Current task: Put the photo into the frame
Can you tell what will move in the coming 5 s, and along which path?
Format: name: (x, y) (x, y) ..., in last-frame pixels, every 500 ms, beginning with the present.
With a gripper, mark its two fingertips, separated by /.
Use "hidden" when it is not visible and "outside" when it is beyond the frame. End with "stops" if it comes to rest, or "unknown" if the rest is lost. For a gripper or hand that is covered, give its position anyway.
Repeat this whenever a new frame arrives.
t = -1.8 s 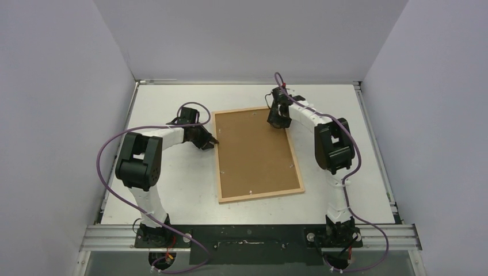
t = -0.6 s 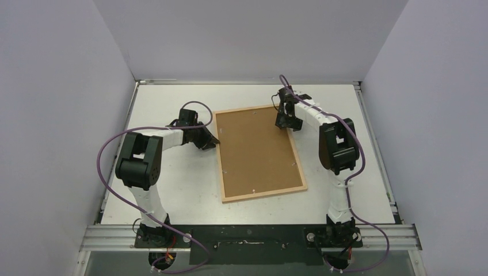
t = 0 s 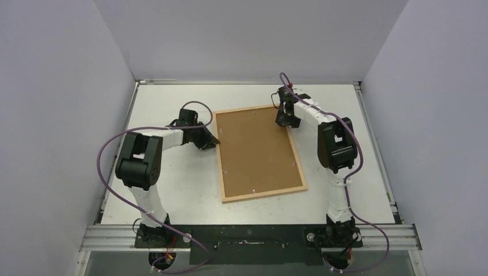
robot's left gripper: (216, 145)/(219, 142) (216, 145)/(219, 143) (217, 145)/(219, 143) (217, 145)/(219, 143) (217, 145)/(219, 142) (217, 145)/(219, 143) (217, 145)/(219, 143) (215, 152)/(218, 150) (196, 139)/(205, 131) (203, 133)/(207, 129) (208, 133)/(209, 131)
robot's right gripper: (282, 124)/(292, 127) (284, 123)/(291, 125) (284, 123)/(290, 125) (283, 124)/(289, 125) (283, 124)/(289, 125) (284, 123)/(289, 125) (281, 123)/(292, 126) (279, 115)/(293, 119) (255, 115)/(264, 118) (227, 133)/(230, 134) (218, 136)/(220, 136)

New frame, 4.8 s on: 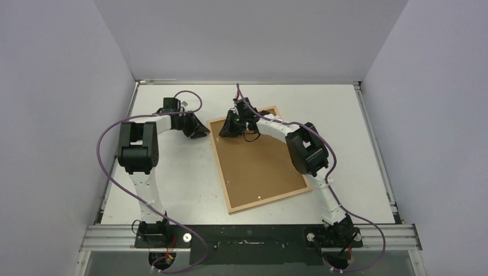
wooden picture frame with brown backing: (255, 156) (255, 156) (255, 156) (255, 156) (256, 156) (256, 157) (256, 157) (256, 157) (258, 160) (262, 170) (263, 173)
robot's left gripper: (206, 134)/(209, 131) (209, 132)/(210, 131) (209, 132)/(210, 131) (209, 132)/(210, 131) (209, 132)/(210, 131) (210, 132)/(211, 131) (204, 108)/(211, 103) (212, 110)/(218, 106) (216, 121)/(220, 118) (213, 140)/(215, 138) (210, 145)/(213, 142)
robot's right gripper: (219, 134)/(222, 135) (216, 137)/(217, 138) (214, 138)/(215, 138) (214, 139)/(215, 139) (214, 139)/(215, 140) (220, 133)/(222, 134) (248, 104)/(253, 107) (282, 115)/(288, 119) (287, 124)/(296, 128) (286, 137)/(294, 139) (256, 140)/(259, 141)

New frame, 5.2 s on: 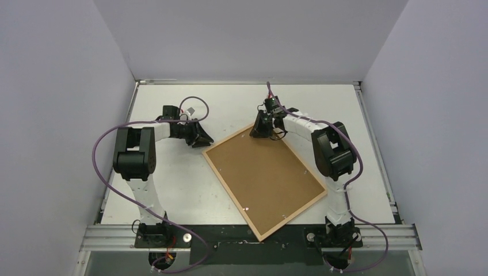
wooden picture frame with brown backing: (264, 175) (264, 175) (264, 174) (265, 173) (268, 169) (269, 168) (269, 168) (269, 168) (269, 167) (272, 161) (274, 164)
robot's left gripper: (210, 144)/(213, 141) (209, 147)/(212, 145) (210, 147)/(212, 144) (211, 147)/(214, 145) (213, 148)/(215, 146) (215, 145)/(219, 140) (216, 139)/(222, 133) (219, 139)/(226, 133) (221, 143)/(225, 139) (219, 158)/(223, 153) (223, 186)/(231, 181)
robot's right gripper: (250, 135)/(253, 136) (240, 132)/(244, 134) (239, 133)/(243, 136) (238, 132)/(241, 135) (236, 130)/(239, 133) (248, 119)/(253, 123) (305, 127)/(325, 138) (324, 167)/(342, 184) (313, 164)/(325, 182) (311, 138)/(325, 151) (299, 126)/(315, 134)

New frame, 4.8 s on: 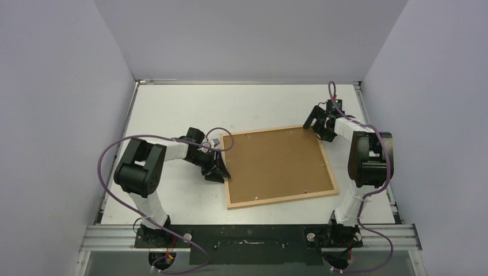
wooden picture frame with brown backing: (274, 164) (273, 164) (272, 164) (273, 164) (275, 167) (275, 168) (276, 168) (276, 168) (278, 167) (279, 164) (283, 157)
robot's left gripper: (225, 181)/(230, 177) (213, 176)/(223, 169) (212, 117)/(215, 114) (224, 130)/(227, 127) (224, 141)/(226, 139) (223, 144)/(225, 142) (223, 144)/(225, 142) (223, 146)/(225, 144) stops
robot's right gripper: (303, 128)/(319, 138) (299, 124)/(317, 130) (273, 122)/(281, 124) (252, 132)/(264, 128) (250, 145)/(260, 139) (244, 147)/(253, 142) (243, 144)/(251, 141) (243, 144)/(248, 142) (243, 144)/(245, 144) (244, 143)/(246, 142) (246, 140)/(248, 140)

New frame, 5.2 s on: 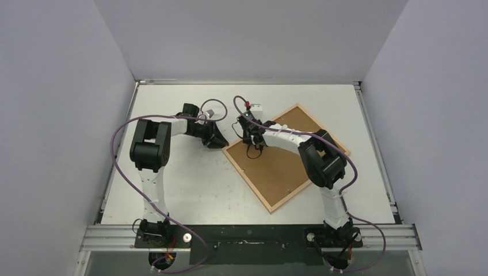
robot's left gripper: (226, 146)/(229, 144) (232, 143)/(236, 140) (233, 143)/(236, 142) (233, 143)/(236, 142) (234, 144)/(238, 143) stops
robot's right gripper: (248, 138)/(252, 138) (255, 134)/(262, 132) (250, 138)/(255, 133) (249, 138)/(254, 132) (249, 138)/(255, 133) (250, 139)/(257, 134) (248, 141)/(255, 135) stops

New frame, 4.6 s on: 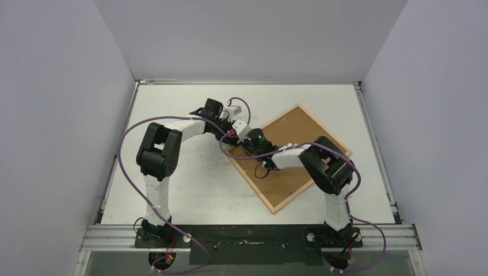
wooden picture frame with brown backing: (287, 154) (288, 150) (289, 147) (291, 148) (293, 150) (296, 151) (296, 150) (296, 149) (296, 147) (295, 146) (292, 137)
robot's left gripper: (235, 145)/(238, 146) (236, 145)/(239, 146) (237, 144)/(240, 145) (241, 150)/(244, 150) stops
robot's right gripper: (249, 139)/(251, 137) (250, 137)/(252, 135) (251, 136)/(254, 133) (260, 135)/(271, 130) (268, 140)/(277, 138) (256, 144)/(261, 150) (255, 144)/(258, 148) (255, 141)/(258, 145) (252, 136)/(257, 143) (252, 139)/(256, 144) (252, 137)/(254, 139)

